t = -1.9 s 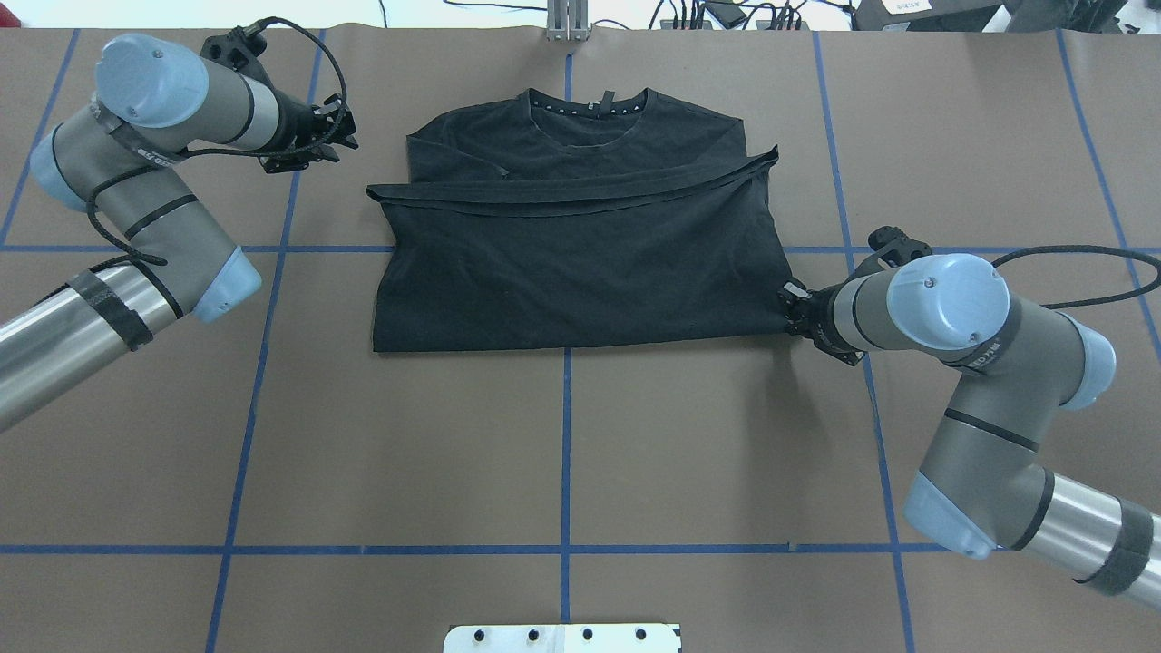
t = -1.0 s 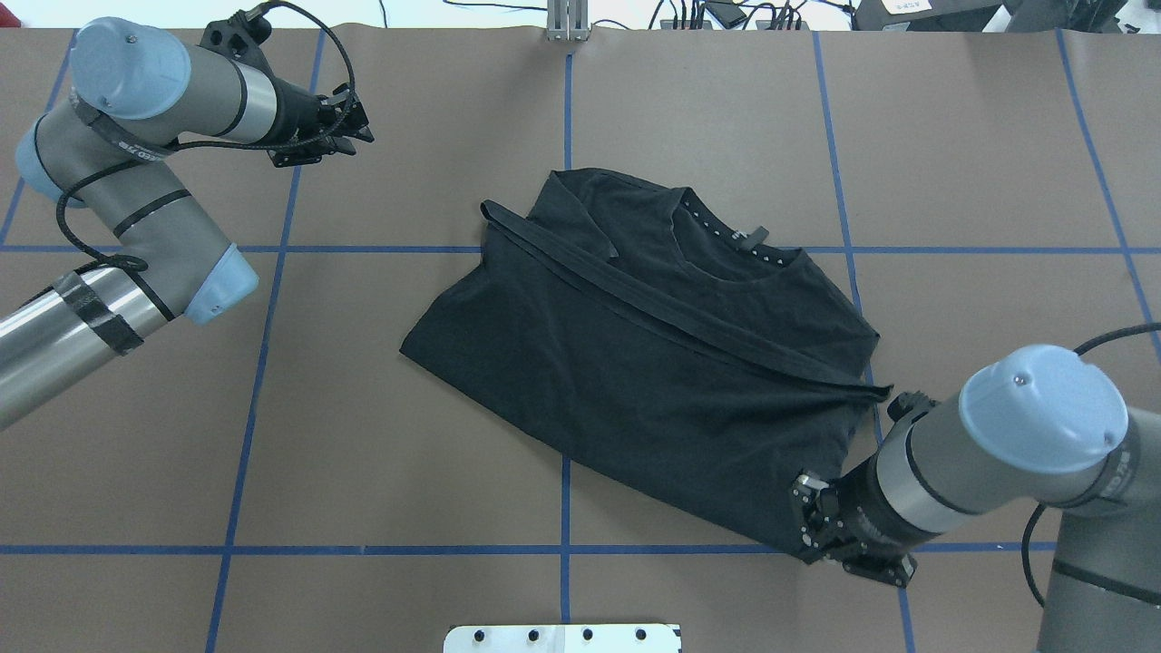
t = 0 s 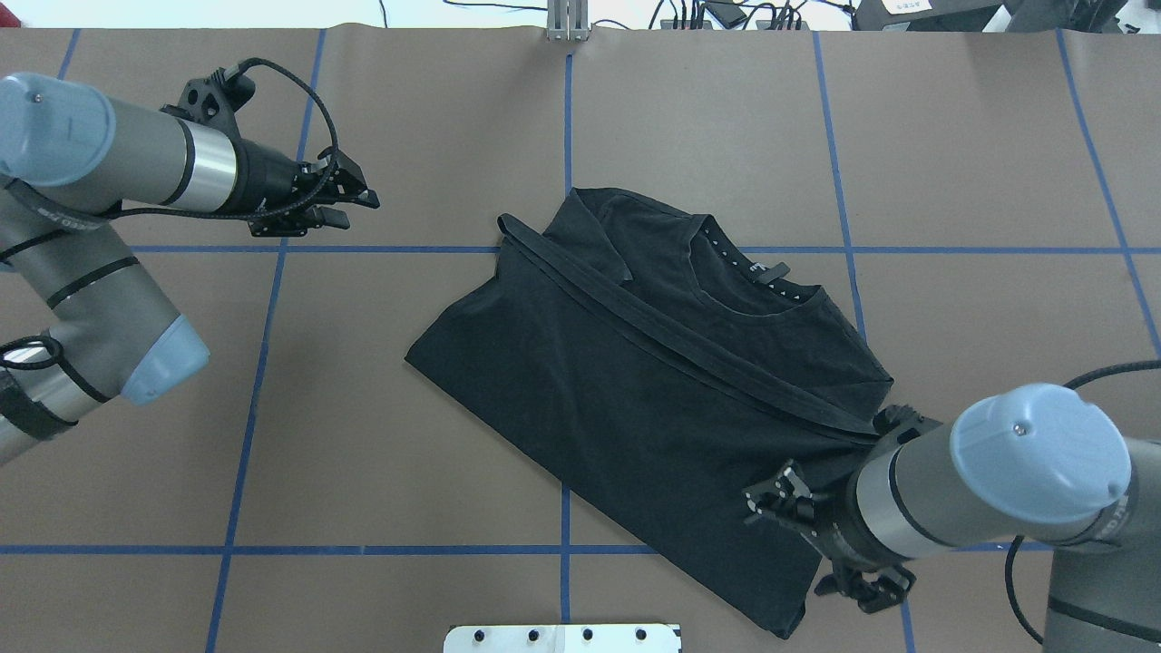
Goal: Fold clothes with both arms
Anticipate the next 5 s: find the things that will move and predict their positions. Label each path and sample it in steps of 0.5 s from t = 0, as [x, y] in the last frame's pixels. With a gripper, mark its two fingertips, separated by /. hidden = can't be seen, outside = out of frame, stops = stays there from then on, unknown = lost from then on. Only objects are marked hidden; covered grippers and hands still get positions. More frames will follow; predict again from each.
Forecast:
black t-shirt: [666, 390] [666, 390] [666, 390] [666, 390] [666, 390] [665, 389] [650, 376] [608, 344] [554, 299] [547, 273] [543, 260]
robot's left gripper: [351, 217]/[375, 201] [391, 317]/[419, 298] [393, 352]/[422, 334] [395, 366]/[424, 348] [398, 365]/[423, 350] [410, 352]/[412, 351] [403, 322]/[404, 321] [385, 202]/[387, 201] [408, 99]/[410, 98] [429, 68]/[431, 68] [412, 51]/[421, 50]
robot's right gripper: [752, 525]/[815, 587] [739, 362]/[798, 418] [724, 315]/[780, 371] [727, 301]/[782, 358] [730, 295]/[784, 352] [738, 286]/[792, 344] [745, 278]/[799, 337] [752, 268]/[805, 328] [759, 259]/[812, 320] [753, 256]/[806, 318] [707, 257]/[761, 318]

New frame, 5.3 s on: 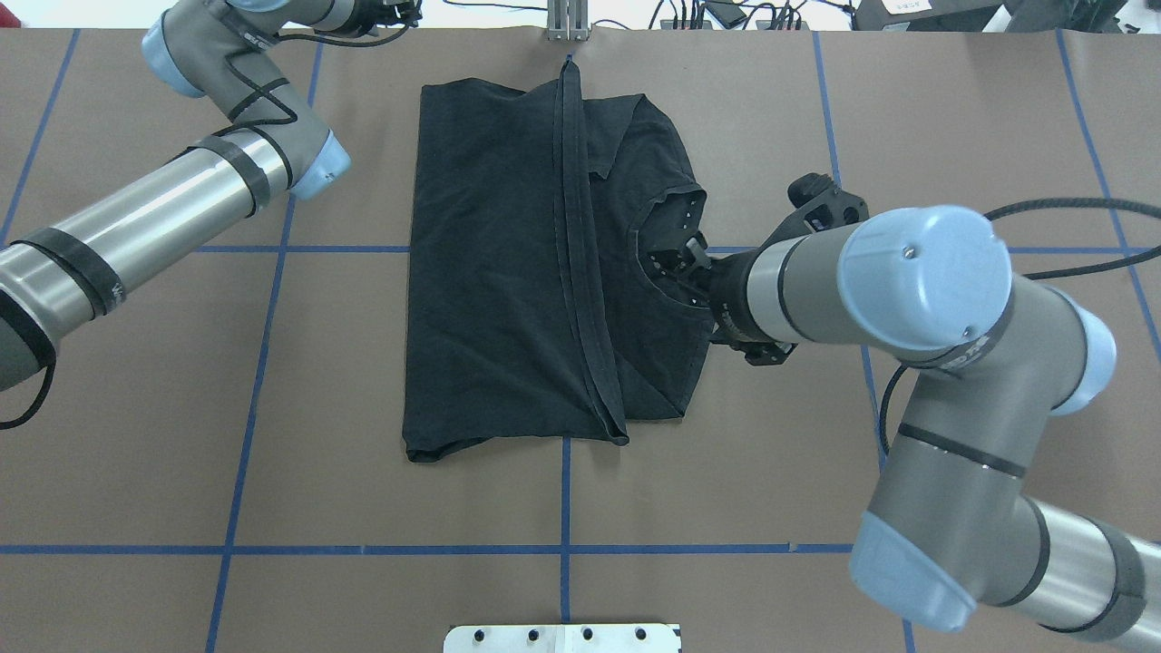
black t-shirt: [544, 265] [544, 265] [544, 265] [544, 265] [544, 265] [544, 265] [546, 265] [573, 294] [591, 314] stops
robot's left gripper: [380, 29]/[414, 22] [347, 38]/[396, 26] [301, 85]/[348, 72] [286, 97]/[333, 84] [285, 98]/[333, 85] [286, 98]/[333, 85] [287, 96]/[335, 82] stops
robot's right gripper: [655, 276]/[711, 334] [602, 347]/[664, 379] [590, 406]/[650, 391] [577, 412]/[614, 393] [583, 423]/[619, 404] [598, 419]/[612, 411] [621, 401]/[621, 401] [718, 435]/[718, 435] [722, 448]/[737, 444] [692, 425]/[761, 415] [654, 374]/[706, 359]

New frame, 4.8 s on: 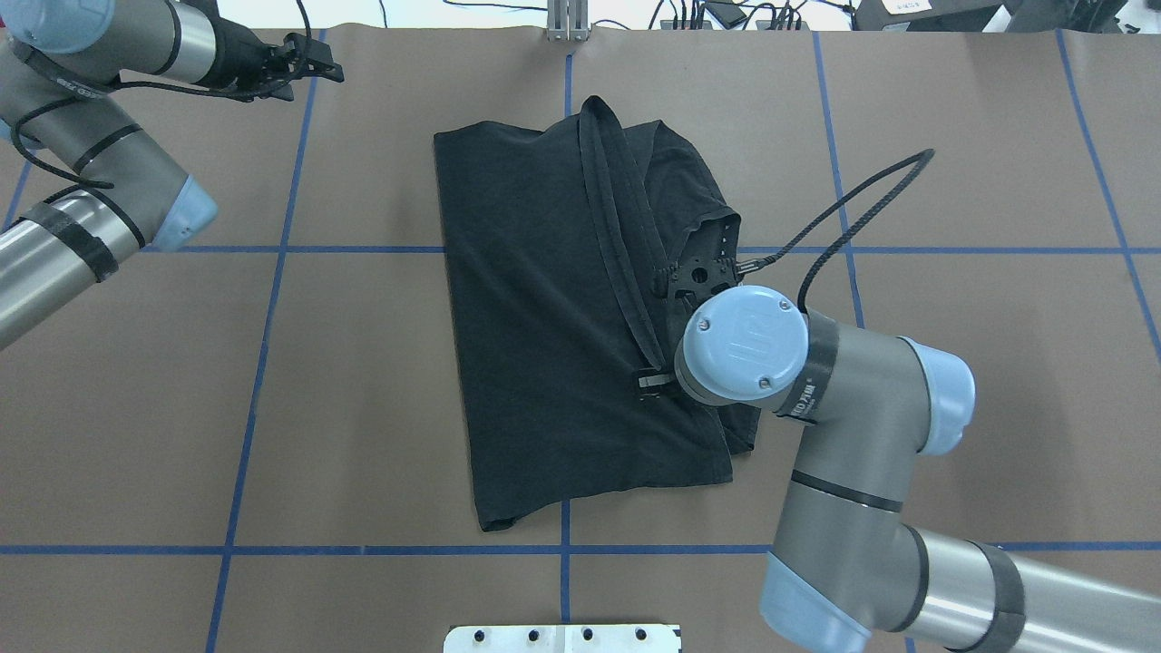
black t-shirt: [591, 314] [591, 314] [591, 314] [591, 314] [591, 314] [591, 314] [604, 321] [619, 329] stops
robot's right gripper: [660, 390]/[731, 378] [661, 356]/[682, 347] [643, 365]/[669, 351] [645, 375]/[668, 362] [654, 372]/[665, 365] [675, 350]/[676, 350] [731, 374]/[732, 373] [712, 375]/[761, 359] [700, 379]/[765, 405] [735, 410]/[788, 455] [740, 439]/[790, 485]

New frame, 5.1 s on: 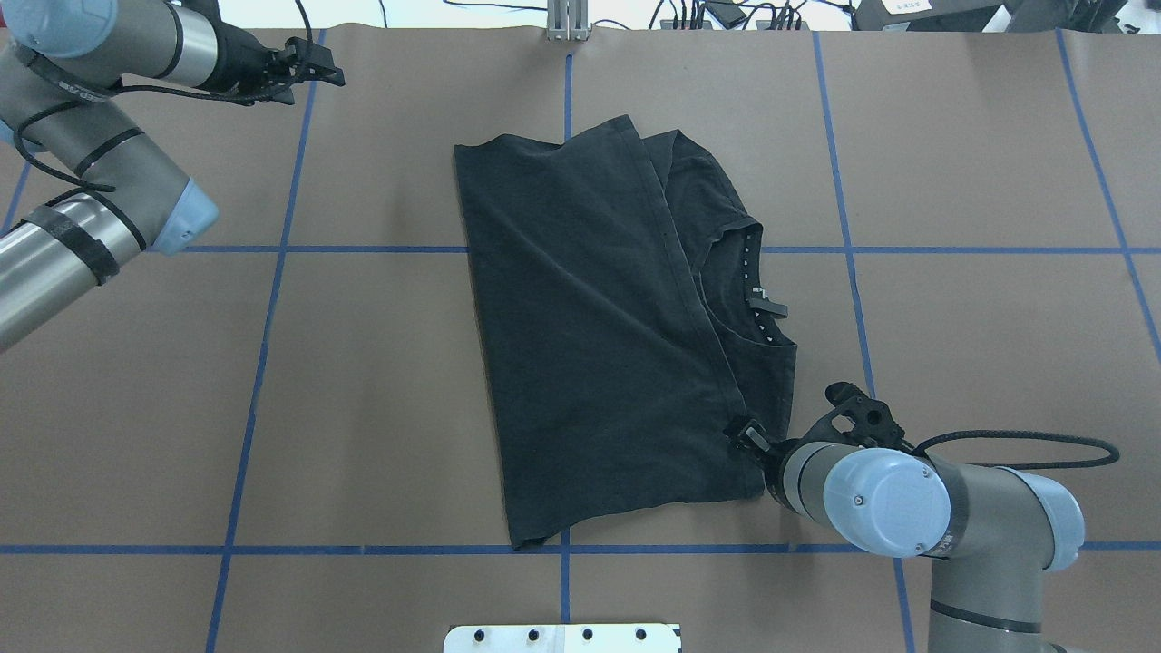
black t-shirt: [620, 330] [620, 330] [620, 330] [620, 330] [620, 332] [620, 337] [620, 341] [622, 350] [624, 359] stops
robot's left gripper: [295, 96]/[342, 81] [294, 97]/[341, 81] [293, 97]/[340, 82] [291, 99]/[338, 84] [291, 99]/[338, 84] [296, 95]/[343, 78] [292, 127]/[337, 95] [327, 242]/[370, 201] [368, 365]/[410, 324] [403, 440]/[450, 400] [434, 508]/[478, 471]
robot's right gripper: [739, 440]/[789, 485] [743, 444]/[787, 484] [741, 444]/[780, 482] [739, 448]/[766, 474] [754, 451]/[756, 452] [755, 450]/[756, 452] [743, 481]/[745, 483] [739, 504]/[741, 505] [736, 511]/[737, 513] stops

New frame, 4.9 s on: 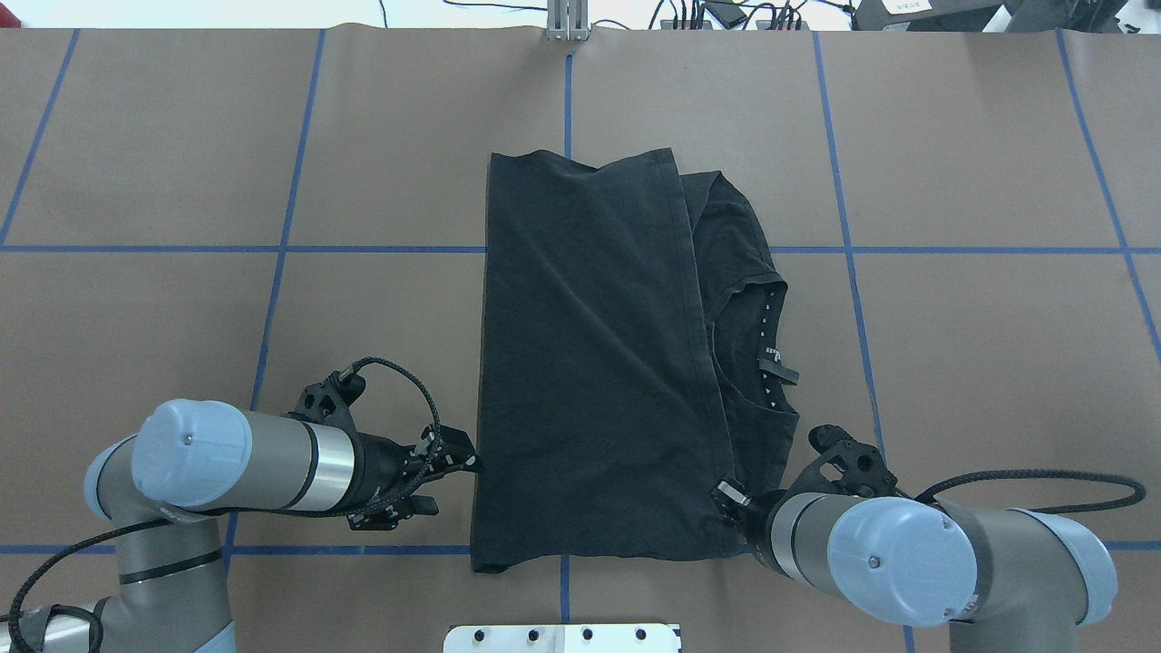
black t-shirt: [624, 363] [624, 363] [624, 363] [625, 364] [627, 368] [630, 375] [635, 367] [633, 324] [627, 303] [621, 285] [622, 279]
robot's left gripper: [431, 500]/[475, 462] [447, 539]/[487, 507] [453, 563]/[487, 536] [461, 561]/[484, 543] [474, 551]/[476, 550] [473, 553]/[473, 553] [464, 469]/[464, 469] [485, 284]/[485, 284] [466, 215]/[466, 215] [475, 186]/[475, 185] [465, 166]/[471, 158]
robot's right gripper: [734, 518]/[735, 519] [732, 519]/[733, 520] [732, 518]/[734, 520] [733, 520]/[734, 521] [735, 524]/[737, 525] [743, 527]/[744, 528] [772, 510]/[774, 512] [743, 355]/[745, 357] [716, 241]/[718, 242] [711, 216]/[712, 217] [701, 185]/[708, 192]

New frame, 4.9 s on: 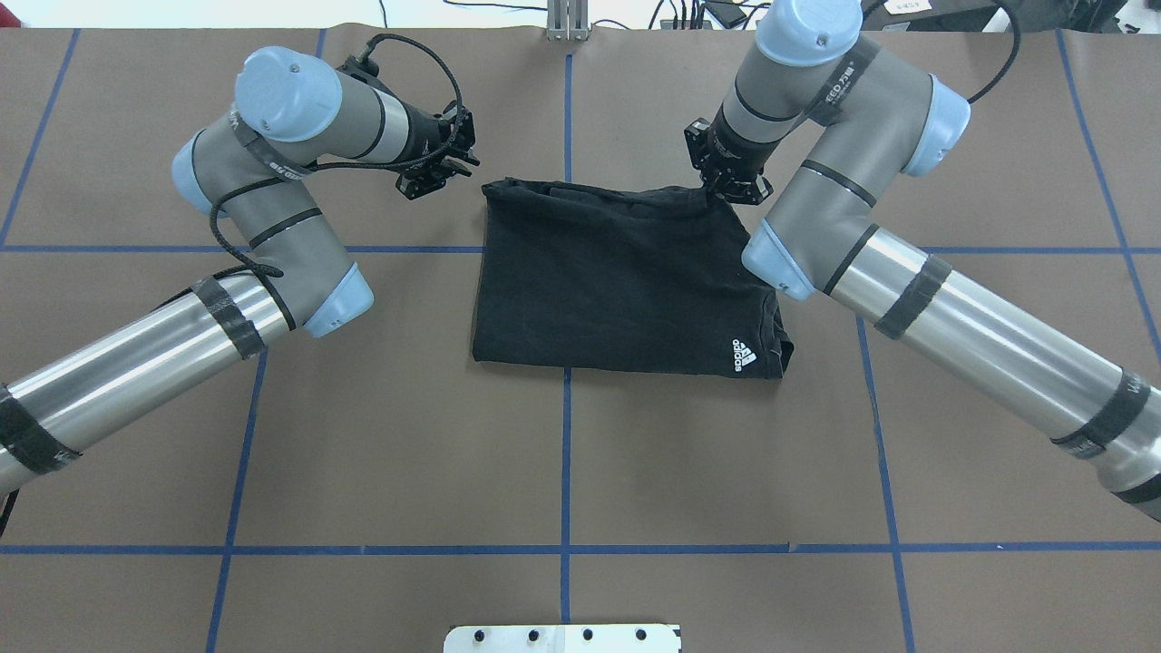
robot's left gripper: [467, 173]/[473, 164] [434, 149]/[466, 110] [416, 126]/[463, 85] [310, 108]/[365, 94] [115, 111]/[173, 126] outside outside outside outside outside outside
robot's right gripper: [706, 194]/[709, 197] [692, 133]/[726, 165] [709, 96]/[760, 138] [834, 98]/[897, 118] [1003, 119]/[1071, 115] [1125, 150]/outside [1149, 171]/outside [1147, 181]/outside [1152, 185]/outside [1148, 183]/outside [1139, 173]/outside

